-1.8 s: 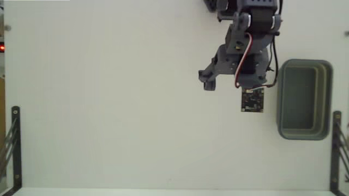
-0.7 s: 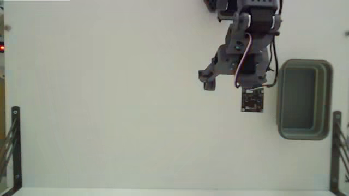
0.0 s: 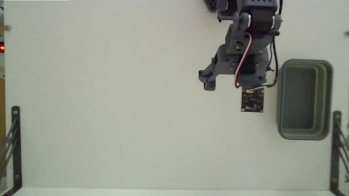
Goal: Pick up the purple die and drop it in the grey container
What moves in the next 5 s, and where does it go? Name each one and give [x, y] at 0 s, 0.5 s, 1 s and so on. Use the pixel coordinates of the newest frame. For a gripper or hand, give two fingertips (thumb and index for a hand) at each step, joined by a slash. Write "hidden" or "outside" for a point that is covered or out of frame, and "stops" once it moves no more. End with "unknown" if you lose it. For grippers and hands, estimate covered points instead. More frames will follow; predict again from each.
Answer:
purple die: hidden hidden hidden hidden [125, 66] [132, 82] stops
human hand: outside outside outside outside [137, 63]/[119, 77] [145, 78]/[126, 93] outside outside outside outside outside

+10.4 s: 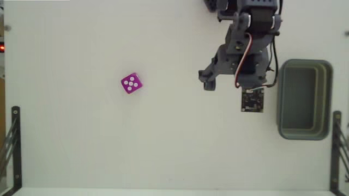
gripper: [237, 80]/[236, 35] [237, 80]/[236, 35] [236, 80]/[236, 35] [226, 79]/[231, 35] [215, 77]/[226, 34] [203, 73]/[220, 33] [197, 70]/[217, 32] [190, 66]/[214, 30] [180, 59]/[209, 27] [172, 52]/[205, 24] [171, 51]/[205, 24]

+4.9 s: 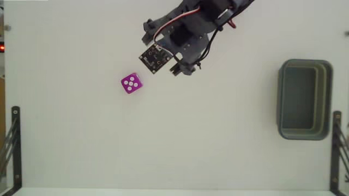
gripper: [170, 51]/[204, 24] [171, 51]/[205, 24] [170, 51]/[204, 24] [165, 57]/[199, 29] [160, 62]/[194, 34] [155, 67]/[190, 39] [150, 72]/[185, 43] [146, 76]/[180, 48] [141, 81]/[176, 53] [136, 86]/[171, 57] [136, 86]/[171, 58]

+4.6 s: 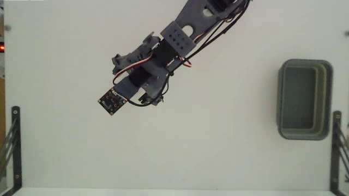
gripper: [136, 86]/[171, 58] [136, 86]/[171, 58] [136, 86]/[171, 58] [136, 87]/[170, 59] [136, 86]/[170, 59] [137, 86]/[170, 59] [138, 85]/[170, 59] [137, 86]/[169, 60] [137, 86]/[168, 61] [137, 87]/[167, 62] [136, 87]/[165, 63]

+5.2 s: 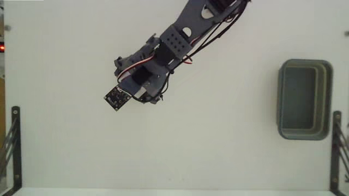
gripper: [136, 87]/[165, 64] [136, 87]/[163, 65] [136, 87]/[162, 66] [136, 87]/[160, 68] [136, 88]/[159, 69] [136, 88]/[157, 70] [135, 88]/[155, 72] [135, 88]/[153, 73] [135, 87]/[151, 74] stops

